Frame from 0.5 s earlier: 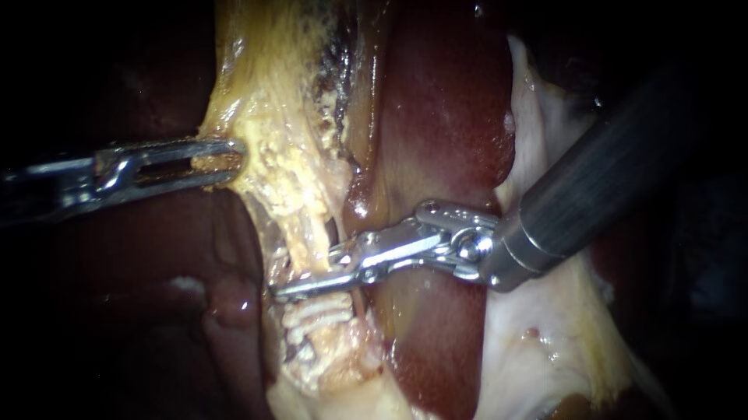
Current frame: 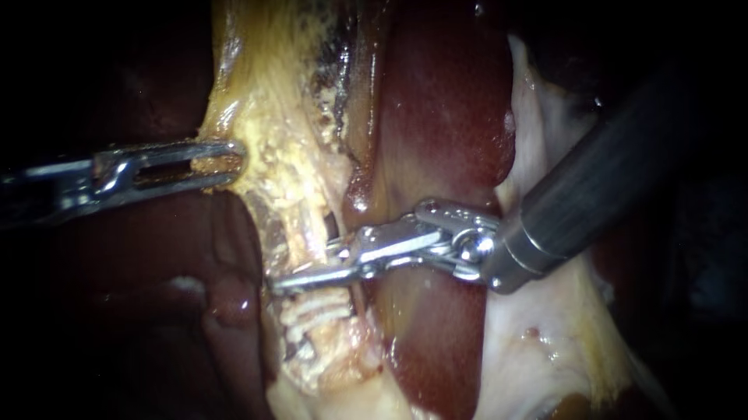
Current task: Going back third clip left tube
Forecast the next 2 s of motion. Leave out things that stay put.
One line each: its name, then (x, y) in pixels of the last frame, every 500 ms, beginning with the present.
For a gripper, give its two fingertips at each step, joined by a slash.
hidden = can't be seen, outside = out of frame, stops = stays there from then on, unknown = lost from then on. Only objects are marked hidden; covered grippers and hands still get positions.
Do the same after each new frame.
right gripper: (272, 286)/(279, 271) (314, 303)/(317, 235) (353, 310)/(335, 237) (407, 294)/(385, 219) (451, 262)/(431, 183)

